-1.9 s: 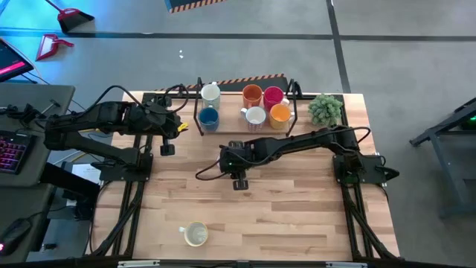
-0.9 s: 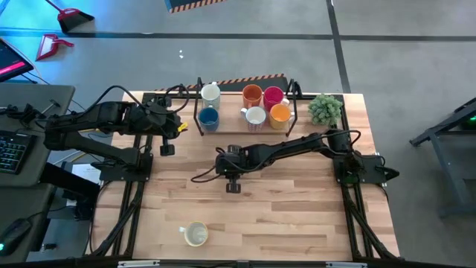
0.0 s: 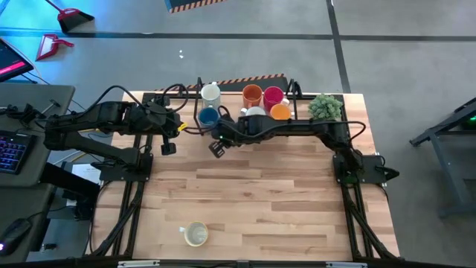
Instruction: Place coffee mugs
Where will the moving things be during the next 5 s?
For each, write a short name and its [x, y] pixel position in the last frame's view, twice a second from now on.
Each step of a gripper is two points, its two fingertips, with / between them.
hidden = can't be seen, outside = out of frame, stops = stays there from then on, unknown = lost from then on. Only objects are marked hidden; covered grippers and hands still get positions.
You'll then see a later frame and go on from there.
white mug: hidden [232, 130] [233, 122] [233, 119] stops
robot's right gripper: [222, 137]/[222, 137] [222, 131]/[222, 131] [224, 115]/[224, 115] [224, 114]/[224, 114] [223, 115]/[223, 115] [223, 120]/[223, 120] [223, 119]/[223, 119] [222, 119]/[224, 118] [221, 119]/[224, 118] [220, 110]/[223, 109] [222, 114]/[225, 111]

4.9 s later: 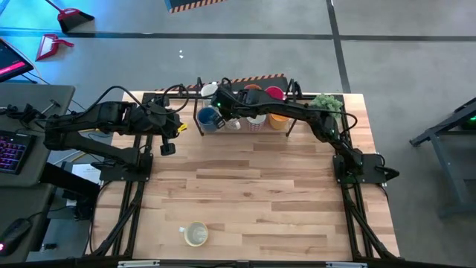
robot's left gripper: [185, 125]/[186, 127] [179, 127]/[179, 129] [180, 128]/[180, 130] [191, 148]/[191, 149] [216, 174]/[216, 175] [218, 180]/[219, 182] [208, 192]/[208, 194] [200, 220]/[200, 222] [197, 222]/[197, 224] [201, 213]/[201, 215] [197, 205]/[197, 214]
robot's right gripper: [224, 110]/[227, 107] [215, 144]/[217, 141] [220, 175]/[222, 170] [265, 170]/[267, 165] [278, 185]/[278, 181] [282, 188]/[281, 184] [279, 176]/[279, 172] [279, 178]/[279, 174] [281, 185]/[281, 181] stops

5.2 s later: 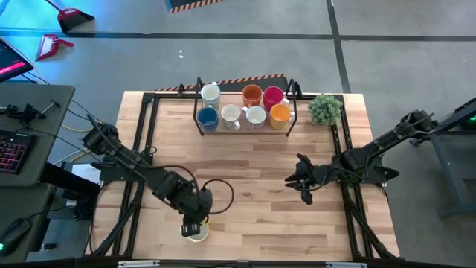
robot's left gripper: [198, 210]/[199, 220] [197, 217]/[198, 227] [206, 218]/[208, 228] [208, 233]/[212, 242] [204, 235]/[210, 243] [204, 233]/[210, 241] [206, 232]/[211, 240] [204, 233]/[207, 237] [206, 229]/[206, 230] [211, 208]/[211, 208] [220, 163]/[220, 163]

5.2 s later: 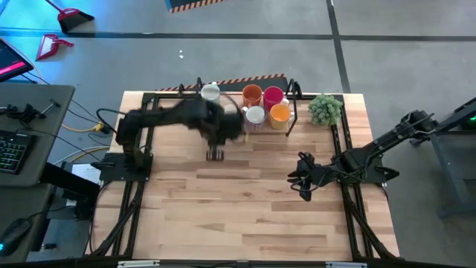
robot's left gripper: [221, 141]/[221, 141] [223, 105]/[223, 105] [227, 95]/[227, 96] [228, 92]/[228, 93] [231, 97]/[231, 97] [230, 97]/[230, 97] [231, 98]/[231, 98] [229, 101]/[229, 102] [230, 102]/[230, 102] [231, 105]/[231, 105] [230, 105]/[230, 106]

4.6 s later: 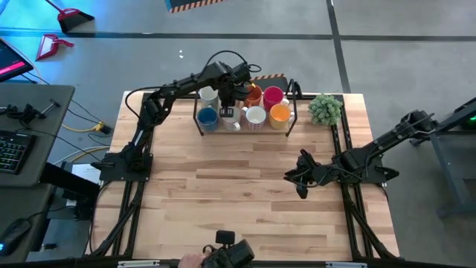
robot's left gripper: [231, 104]/[231, 105] [230, 105]/[230, 106] [231, 104]/[231, 106] [230, 101]/[229, 105] [229, 98]/[229, 103] [231, 90]/[231, 95] [243, 99]/[242, 104] [267, 105]/[266, 111] [228, 123]/[225, 129] [199, 137]/[198, 144] [196, 148]/[196, 154]
robot's right gripper: [283, 178]/[284, 175] [284, 178]/[284, 175] [284, 178]/[284, 175] [284, 178]/[284, 175] [284, 178]/[284, 175] [284, 178]/[284, 175] [284, 176]/[285, 173] [283, 174]/[284, 171] [278, 168]/[279, 165] [295, 159]/[295, 155] [295, 167]/[295, 163]

